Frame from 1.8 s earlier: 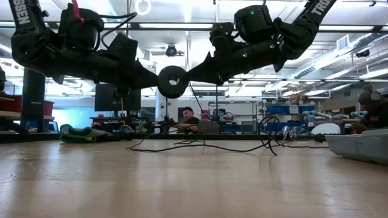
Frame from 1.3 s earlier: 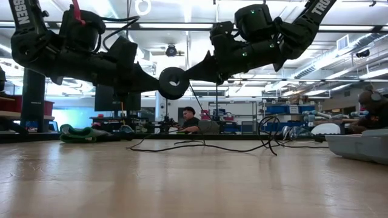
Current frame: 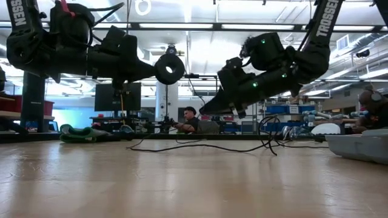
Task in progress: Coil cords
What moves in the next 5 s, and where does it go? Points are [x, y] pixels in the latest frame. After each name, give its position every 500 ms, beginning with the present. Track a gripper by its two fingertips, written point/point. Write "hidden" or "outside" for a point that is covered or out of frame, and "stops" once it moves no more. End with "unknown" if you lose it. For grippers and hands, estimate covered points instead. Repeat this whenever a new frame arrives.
black spool: [169, 69] [169, 72] [166, 77] [166, 77] [166, 77] [166, 76] [166, 76] [166, 75] [166, 73] [166, 72] [174, 71]
robot's right gripper: [199, 111]/[200, 112] [202, 103]/[203, 104] [204, 104]/[205, 105] [202, 102]/[203, 102] [200, 96]/[200, 97] [202, 104]/[203, 104] [202, 105]/[203, 105] [203, 105]/[204, 106] [200, 106]/[202, 107] [201, 104]/[201, 104] [169, 111]/[169, 111]

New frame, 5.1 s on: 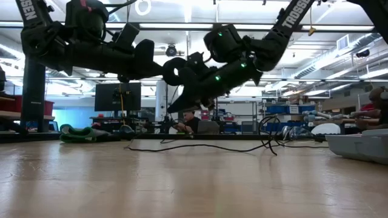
black spool: [176, 71] [176, 74] [175, 78] [174, 74] [173, 87] [173, 92] [171, 82] [174, 87] [174, 94] [174, 100] [175, 100]
robot's left gripper: [167, 72]/[167, 72] [166, 75]/[166, 75] [164, 80]/[164, 80] [165, 73]/[165, 73] [164, 87]/[164, 87] [164, 92]/[164, 92] [159, 76]/[159, 76] [166, 88]/[166, 88] [166, 92]/[166, 92] [165, 97]/[165, 97] [165, 102]/[165, 102]
robot's right gripper: [166, 108]/[166, 108] [192, 102]/[192, 102] [189, 83]/[189, 83] [175, 102]/[175, 102] [161, 72]/[161, 72] [184, 75]/[184, 75] [199, 101]/[199, 101] [158, 98]/[158, 98] [166, 84]/[166, 84] [172, 87]/[172, 87] [196, 102]/[196, 102]

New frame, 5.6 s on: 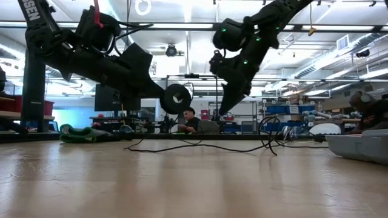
black spool: [176, 99] [176, 90] [177, 83] [178, 79] [179, 76] [179, 74] [180, 74] [180, 75] [178, 83] [178, 85] [182, 64]
thin black cord: [216, 137] [215, 136] [215, 135] [215, 134] [215, 133] [215, 133] [215, 133] [216, 133] [218, 134] [227, 134] [226, 134]
robot's left gripper: [167, 95]/[167, 95] [167, 87]/[167, 87] [168, 80]/[168, 80] [169, 76]/[169, 76] [169, 74]/[169, 74] [170, 73]/[170, 73] [171, 72]/[171, 72] [171, 72]/[171, 72] [169, 81]/[169, 81] [169, 82]/[169, 82] [172, 63]/[172, 63]
robot's right gripper: [222, 114]/[222, 114] [233, 107]/[233, 107] [198, 107]/[198, 108] [180, 102]/[182, 102] [181, 108]/[182, 107] [181, 108]/[182, 107] [182, 110]/[183, 108] [185, 111]/[185, 111] [188, 103]/[189, 103] [213, 105]/[213, 105] [203, 133]/[203, 133]

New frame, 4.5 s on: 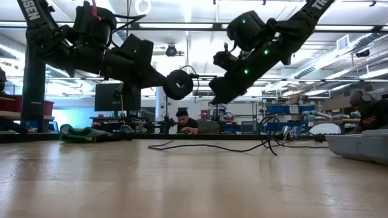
black spool: [178, 85] [182, 64] [180, 66] [180, 70] [180, 74] [178, 63] [176, 59] [172, 64] [169, 70] stops
robot's left gripper: [169, 82]/[169, 82] [172, 63]/[172, 63] [170, 61]/[170, 61] [172, 66]/[172, 66] [171, 67]/[171, 67] [170, 53]/[170, 53] [170, 52]/[170, 52] [162, 62]/[162, 62] [162, 65]/[162, 65] stops
robot's right gripper: [213, 105]/[213, 105] [203, 133]/[203, 133] [188, 143]/[188, 143] [204, 137]/[204, 137] [227, 127]/[227, 127] [207, 135]/[207, 135] [206, 138]/[206, 138] [200, 111]/[202, 111] [189, 103]/[192, 104] [185, 97]/[189, 98] [179, 105]/[182, 106]

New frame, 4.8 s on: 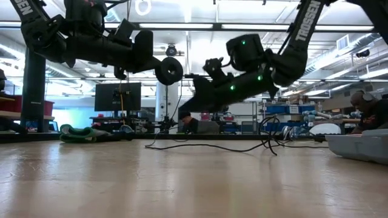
black spool: [169, 71] [170, 69] [171, 65] [172, 65] [171, 79] [168, 96] [168, 93] [173, 78] [174, 69] stops
robot's left gripper: [162, 65]/[162, 65] [163, 63]/[163, 63] [164, 58]/[164, 58] [165, 58]/[165, 58] [166, 75]/[166, 75] [162, 90]/[162, 90] [161, 93]/[161, 93] [166, 75]/[166, 75] [167, 62]/[167, 62] stops
robot's right gripper: [180, 109]/[183, 110] [179, 104]/[182, 105] [179, 102]/[181, 103] [176, 105]/[176, 105] [156, 87]/[156, 87] [161, 84]/[161, 84] [186, 93]/[186, 93] [219, 102]/[219, 102] [182, 104]/[185, 104] [171, 111]/[173, 109] [170, 109]/[172, 107]

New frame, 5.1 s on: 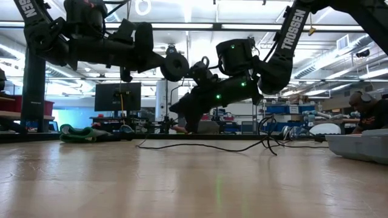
black spool: [175, 67] [176, 64] [176, 67] [176, 65] [174, 74] [169, 87] [167, 93] [170, 87] [172, 78] stops
robot's left gripper: [167, 62]/[167, 62] [168, 60]/[168, 60] [168, 63]/[168, 63] [168, 60]/[168, 60] [167, 69]/[167, 69] [163, 80]/[163, 80] [160, 85]/[160, 85] [163, 78]/[163, 78] [164, 74]/[164, 74] [164, 70]/[164, 70] [162, 79]/[162, 79]
robot's right gripper: [170, 109]/[172, 107] [173, 110]/[176, 107] [173, 108]/[175, 106] [174, 113]/[175, 112] [157, 108]/[157, 108] [153, 106]/[153, 106] [158, 108]/[158, 108] [161, 111]/[161, 111] [164, 113]/[164, 113] [166, 114]/[166, 114] [160, 105]/[160, 105]

